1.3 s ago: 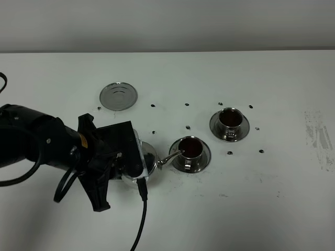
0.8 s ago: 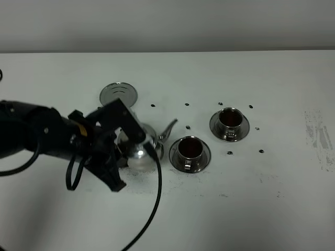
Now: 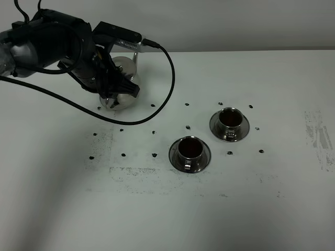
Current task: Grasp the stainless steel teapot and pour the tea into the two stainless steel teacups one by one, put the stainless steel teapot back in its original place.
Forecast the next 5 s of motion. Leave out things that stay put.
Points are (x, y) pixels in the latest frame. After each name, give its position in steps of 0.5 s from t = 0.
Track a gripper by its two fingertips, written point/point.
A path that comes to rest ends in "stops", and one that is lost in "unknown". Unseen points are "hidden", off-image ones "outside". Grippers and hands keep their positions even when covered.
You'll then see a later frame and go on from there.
stainless steel teapot: (121, 82) (113, 80) (116, 83) stops
black robot gripper: (108, 96)/(113, 98) (102, 94)/(108, 96) (105, 96)/(110, 98) (105, 97)/(110, 98) (102, 95)/(116, 99) (90, 74)/(107, 77) (40, 90)/(53, 93) outside outside outside outside

